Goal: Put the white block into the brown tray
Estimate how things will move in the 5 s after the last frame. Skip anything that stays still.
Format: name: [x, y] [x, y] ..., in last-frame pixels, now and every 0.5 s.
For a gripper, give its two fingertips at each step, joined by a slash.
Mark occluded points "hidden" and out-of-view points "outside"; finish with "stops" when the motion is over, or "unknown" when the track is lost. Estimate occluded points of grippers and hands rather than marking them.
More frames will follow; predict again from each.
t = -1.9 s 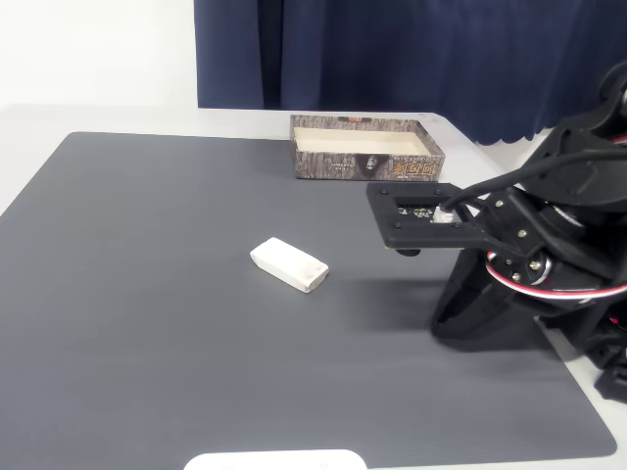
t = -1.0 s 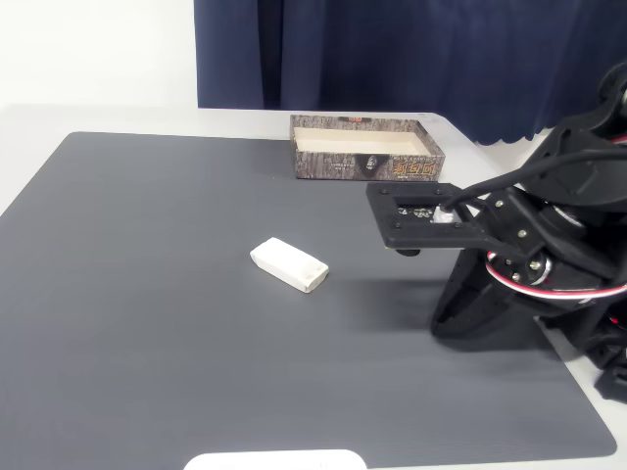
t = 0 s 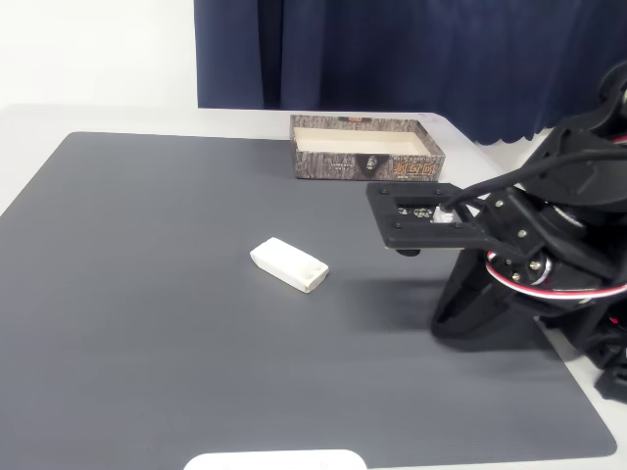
gripper: [458, 336]/[458, 337] [458, 336]/[458, 336] [412, 306]/[412, 306] [343, 259]/[343, 259] [313, 246]/[313, 246] [308, 234]/[308, 234] [312, 235]/[312, 235] [304, 232]/[304, 232] [305, 231]/[280, 245] [319, 237]/[288, 259] [315, 240]/[284, 262]

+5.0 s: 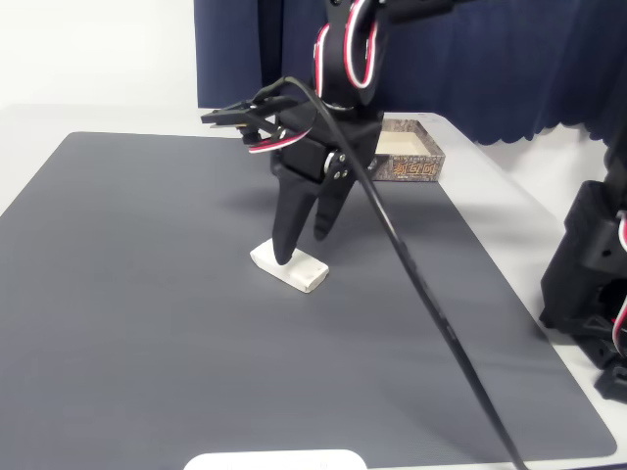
white block: [289, 264] [289, 264] [289, 264] [289, 264] [289, 264] [289, 264] [289, 264] [289, 264] [290, 264] [290, 260] [293, 230]
gripper: [315, 240]/[284, 262] [312, 239]/[282, 263] [311, 244]/[281, 268] [307, 246]/[280, 270] [304, 248]/[277, 272] [302, 252]/[276, 275] [301, 254]/[275, 277] [300, 256]/[276, 278] [302, 257]/[280, 276] [301, 259]/[287, 274] [299, 227]/[285, 240]

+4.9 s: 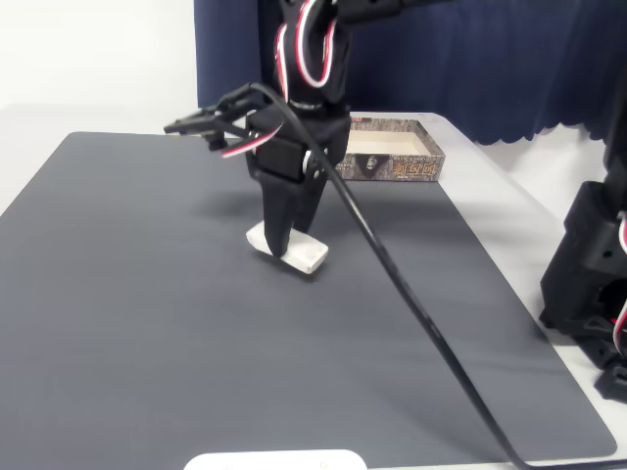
white block: [287, 247] [317, 164] [379, 109] [372, 114] [365, 120] [359, 129] [349, 143] [339, 151] stops
gripper: [295, 239]/[281, 253] [329, 150]/[315, 158] [385, 105]/[372, 110] [370, 123]/[359, 129] [360, 115]/[363, 124] [357, 126]/[362, 135] [351, 132]/[356, 142] [347, 130]/[357, 153] [338, 120]/[341, 127] [356, 126]/[356, 126] [393, 204]/[393, 205]

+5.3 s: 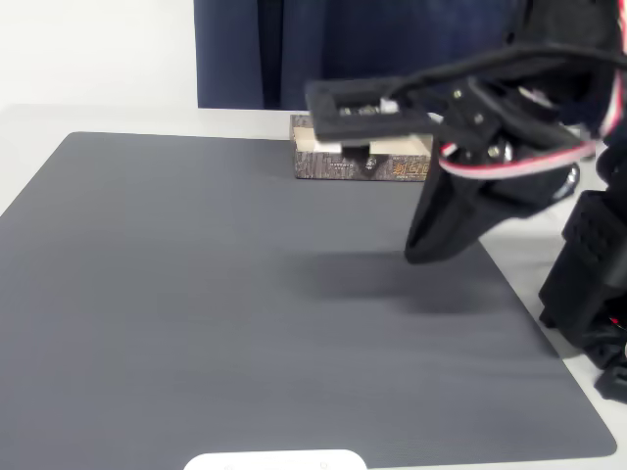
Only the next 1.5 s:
gripper: [414, 256]/[414, 256] [429, 318]/[429, 319] [418, 337]/[418, 337] [452, 343]/[452, 343]

